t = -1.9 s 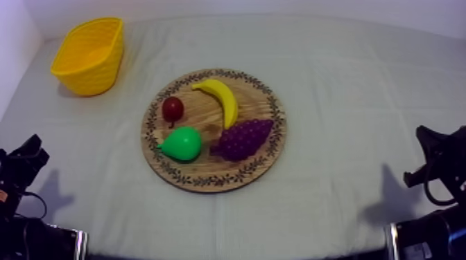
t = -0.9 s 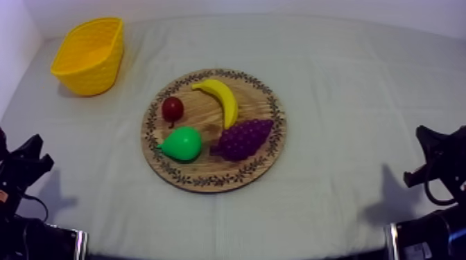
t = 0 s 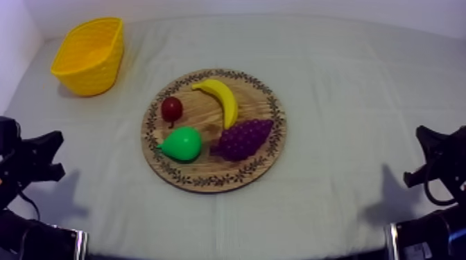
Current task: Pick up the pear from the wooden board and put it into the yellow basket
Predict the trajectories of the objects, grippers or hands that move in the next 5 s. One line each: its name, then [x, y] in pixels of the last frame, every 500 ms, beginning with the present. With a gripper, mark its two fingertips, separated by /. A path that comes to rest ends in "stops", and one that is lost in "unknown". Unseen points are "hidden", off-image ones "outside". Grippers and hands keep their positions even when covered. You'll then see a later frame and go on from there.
robot's left gripper: [61, 138]/[61, 138] [68, 129]/[68, 129] [85, 107]/[85, 107] [128, 95]/[129, 95] [156, 100]/[156, 100] [152, 105]/[152, 105] [159, 106]/[159, 108] [164, 100]/[166, 108] [159, 95]/[167, 125] [162, 99]/[169, 142] [166, 111]/[174, 152]

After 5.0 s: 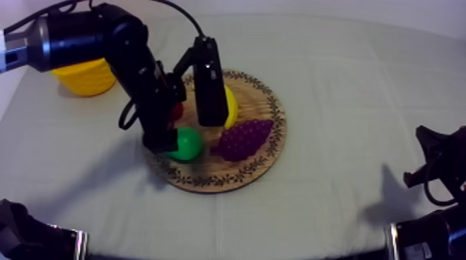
green toy pear: [182, 144] [182, 144] [182, 144] [185, 143] [188, 128] [190, 106] [177, 67] [146, 51] [103, 30] [69, 14] [71, 24]
robot's left gripper: [166, 111]/[174, 152] [175, 121]/[184, 159] [177, 134]/[184, 165] [178, 138]/[186, 166] [179, 130]/[187, 159] [180, 101]/[190, 132] [165, 70]/[186, 94] [134, 50]/[165, 58] [79, 29]/[106, 29] [57, 18]/[82, 15] [63, 32]/[86, 29]

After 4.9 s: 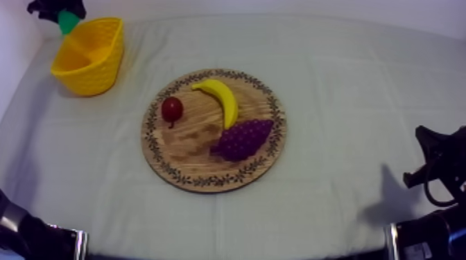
green toy pear: [69, 20] [79, 44] [91, 47] [99, 51] [99, 53] [104, 53] stops
robot's left gripper: [60, 27]/[84, 23] [73, 51]/[94, 49] [69, 58]/[96, 54] [63, 52]/[96, 49] [52, 44]/[86, 39] [35, 52]/[59, 51] [20, 82]/[38, 83] [26, 112]/[28, 112] [35, 131]/[35, 131] [39, 141]/[39, 141] [34, 139]/[34, 139]

